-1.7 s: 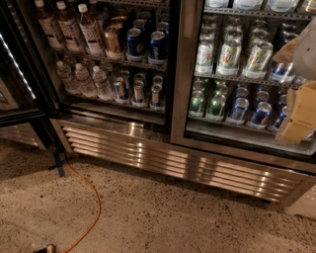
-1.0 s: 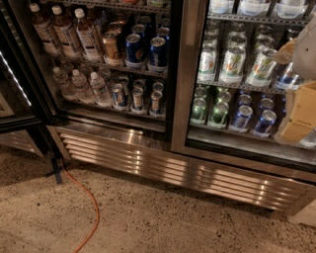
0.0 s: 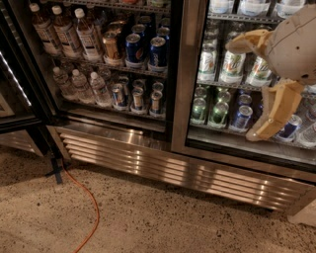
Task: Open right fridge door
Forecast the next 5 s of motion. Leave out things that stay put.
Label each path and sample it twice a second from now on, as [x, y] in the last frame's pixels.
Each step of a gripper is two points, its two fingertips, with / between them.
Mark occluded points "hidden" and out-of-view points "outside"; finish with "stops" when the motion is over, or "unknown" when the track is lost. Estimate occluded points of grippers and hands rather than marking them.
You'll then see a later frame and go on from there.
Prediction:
yellow two-finger robot gripper: [227, 46]/[248, 137] [206, 39]/[219, 124] [202, 29]/[201, 106] [203, 18]/[191, 88] [200, 6]/[186, 73] [194, 5]/[179, 67] [196, 5]/[177, 65] [203, 6]/[180, 70] [205, 11]/[189, 79] [200, 10]/[186, 73] [199, 7]/[183, 67]

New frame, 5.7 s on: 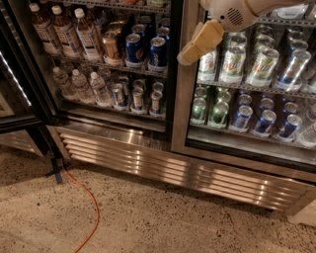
yellow two-finger robot gripper: [200, 1]/[179, 59] [201, 1]/[179, 59] [201, 1]/[180, 59] [201, 1]/[178, 57] [198, 2]/[177, 45] [193, 9]/[182, 31] [191, 12]/[185, 24] [190, 13]/[186, 22] [189, 11]/[187, 19] [189, 10]/[187, 18] [191, 7]/[190, 14]

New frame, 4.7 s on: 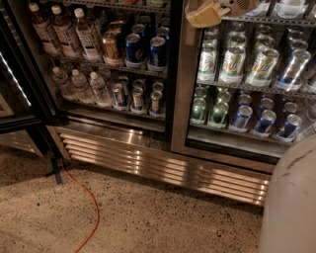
yellow two-finger robot gripper: [189, 10]/[188, 17] [191, 7]/[190, 14] [192, 6]/[190, 14] [192, 5]/[190, 12] [192, 4]/[191, 11] [191, 4]/[189, 11] [189, 5]/[188, 12] stops

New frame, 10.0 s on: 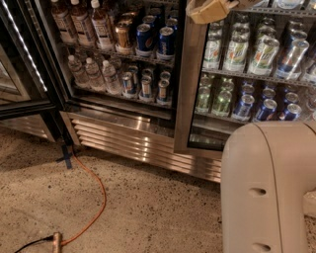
steel-framed glass fridge door: [248, 83] [248, 83] [248, 82] [248, 80] [247, 76] [245, 73] [242, 69] [240, 67] stops
yellow two-finger robot gripper: [189, 6]/[188, 14] [188, 7]/[188, 15] [189, 8]/[189, 16] [190, 10]/[190, 17] [190, 13]/[190, 20] [190, 15]/[190, 23] [190, 17]/[191, 24] [191, 17]/[192, 25] stops

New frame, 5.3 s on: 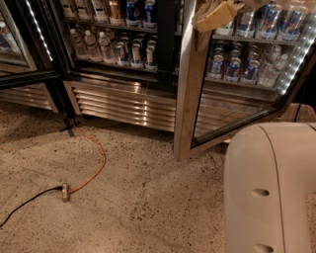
yellow two-finger robot gripper: [194, 19]/[195, 26] [192, 18]/[196, 35] [191, 17]/[202, 45] [193, 13]/[202, 41] [195, 9]/[201, 39] [196, 9]/[201, 39] [197, 9]/[204, 43] [197, 9]/[204, 43] stops

